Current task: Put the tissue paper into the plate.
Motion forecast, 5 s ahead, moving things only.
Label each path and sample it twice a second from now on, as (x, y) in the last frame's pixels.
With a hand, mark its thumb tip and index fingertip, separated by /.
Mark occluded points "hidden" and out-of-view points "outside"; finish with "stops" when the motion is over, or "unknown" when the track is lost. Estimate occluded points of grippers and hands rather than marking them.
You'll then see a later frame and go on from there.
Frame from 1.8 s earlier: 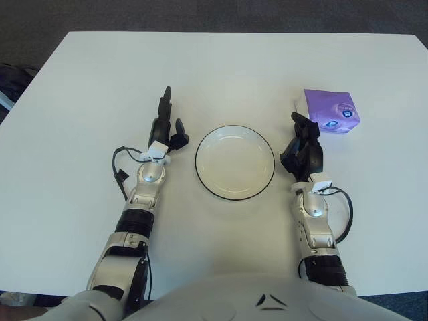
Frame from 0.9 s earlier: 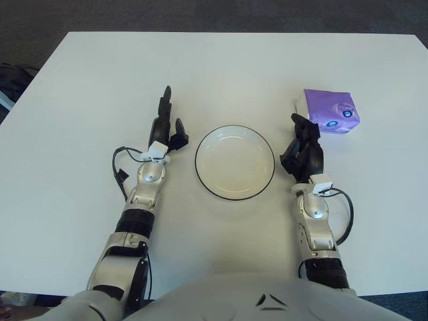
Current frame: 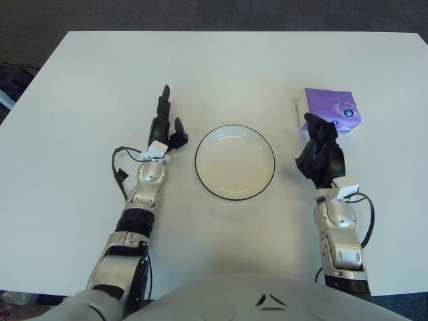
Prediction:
right robot hand: (312, 141)/(306, 115) (344, 108)/(338, 72) (372, 79)/(367, 31) (390, 43)/(393, 0) (367, 35)/(388, 0) (350, 55)/(365, 10) (338, 78)/(345, 23) (330, 84)/(334, 26) (333, 88)/(336, 33) (334, 93)/(333, 42) (339, 97)/(334, 48)

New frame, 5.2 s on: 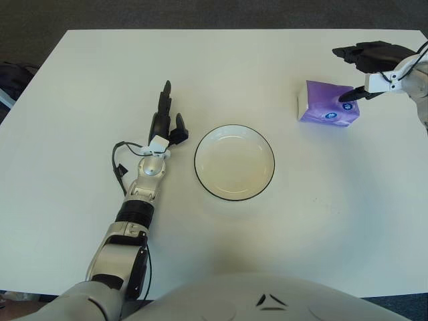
right robot hand: (340, 99)/(334, 51) (335, 108)/(326, 60) (330, 115)/(318, 69) (325, 121)/(311, 76) (318, 128)/(305, 83) (315, 133)/(303, 87) (316, 131)/(307, 85) (321, 124)/(316, 78) (325, 118)/(323, 71) (328, 113)/(328, 65) (329, 111)/(331, 64)

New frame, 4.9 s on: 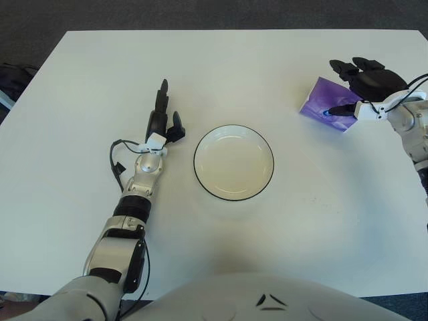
right robot hand: (330, 111)/(331, 63) (326, 112)/(330, 67) (321, 114)/(324, 72) (318, 116)/(320, 75) (317, 117)/(320, 76) (317, 117)/(320, 76) (316, 115)/(321, 75) (313, 114)/(321, 76) (308, 115)/(320, 78) stops

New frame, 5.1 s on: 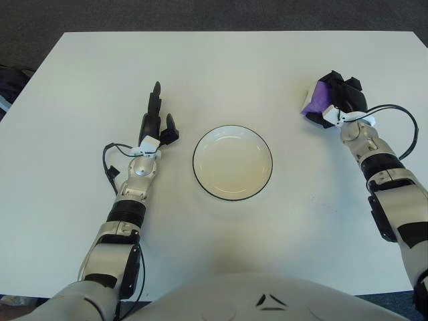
purple tissue pack: (329, 103) (320, 95) (310, 87) (309, 74) (300, 67) (276, 86) (254, 102) (246, 120) (241, 135) (235, 149) (235, 147)
right robot hand: (307, 114)/(320, 80) (298, 110)/(308, 74) (288, 106)/(296, 68) (287, 98)/(292, 54) (279, 93)/(282, 45) (259, 114)/(255, 65) (243, 130)/(232, 80) (240, 148)/(222, 100) (238, 162)/(216, 115) (236, 176)/(210, 130) (235, 174)/(209, 127)

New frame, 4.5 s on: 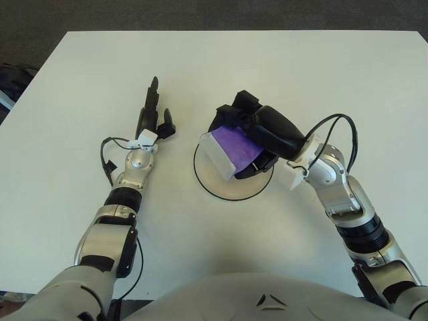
purple tissue pack: (235, 149) (235, 147) (234, 144) (232, 141) (223, 143) (211, 146) (217, 152) stops
right robot hand: (236, 176)/(210, 130) (235, 174)/(209, 127) (233, 172)/(208, 125) (230, 170)/(207, 120) (227, 171)/(202, 113) (226, 168)/(200, 104) (225, 167)/(199, 103) (225, 167)/(199, 103) (230, 163)/(206, 97) (244, 142)/(230, 74) (262, 111)/(267, 41)

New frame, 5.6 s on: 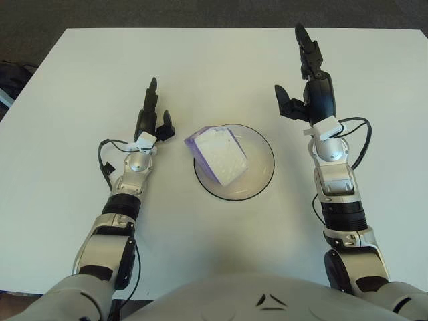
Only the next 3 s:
right robot hand: (277, 87)/(299, 25) (292, 90)/(310, 44) (292, 102)/(304, 64) (293, 117)/(301, 85) (294, 129)/(301, 100) (293, 133)/(299, 106) (293, 134)/(298, 108)

